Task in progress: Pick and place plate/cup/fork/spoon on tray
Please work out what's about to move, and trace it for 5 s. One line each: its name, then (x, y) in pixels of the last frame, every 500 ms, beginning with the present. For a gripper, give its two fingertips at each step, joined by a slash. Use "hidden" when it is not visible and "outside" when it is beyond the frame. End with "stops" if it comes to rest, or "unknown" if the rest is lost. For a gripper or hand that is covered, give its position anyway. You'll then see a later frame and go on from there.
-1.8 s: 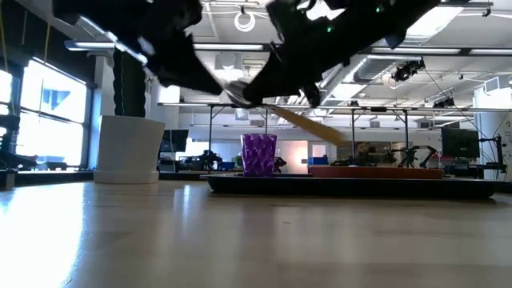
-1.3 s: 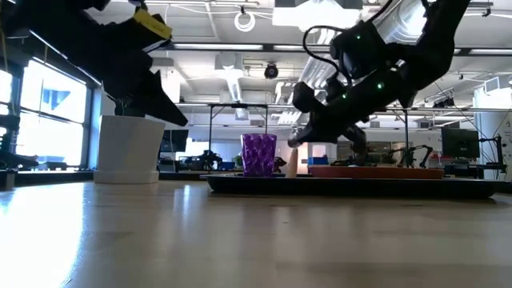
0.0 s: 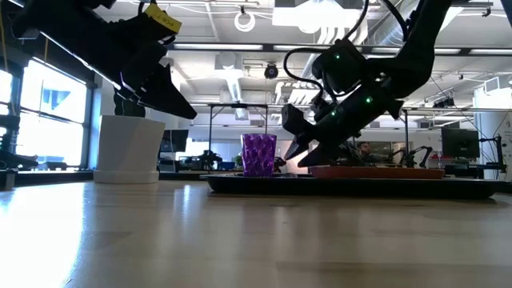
robot's left gripper: (193, 115)/(195, 115) (177, 84)/(179, 85) (176, 36)/(176, 32) (178, 4)/(178, 2) (186, 47)/(186, 47) (176, 66)/(176, 66) (169, 50)/(169, 50) (157, 67)/(157, 67) (138, 72)/(138, 72) (125, 64)/(125, 64) (124, 57)/(124, 57)
robot's right gripper: (285, 157)/(296, 164) (288, 90)/(296, 96) outside outside outside (406, 21)/(406, 21) (415, 31)/(415, 31) (414, 42)/(414, 42) (413, 46)/(413, 46) (404, 65)/(404, 65) (453, 23)/(453, 23)

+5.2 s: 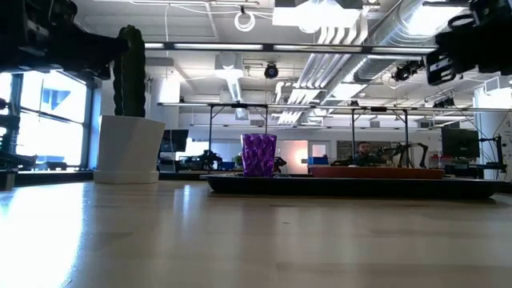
robot's left gripper: (129, 44)/(129, 44) (130, 50)/(130, 50) (133, 56)/(133, 56) (132, 63)/(132, 63) stops
robot's right gripper: (439, 39)/(439, 39) (415, 68)/(415, 68) stops

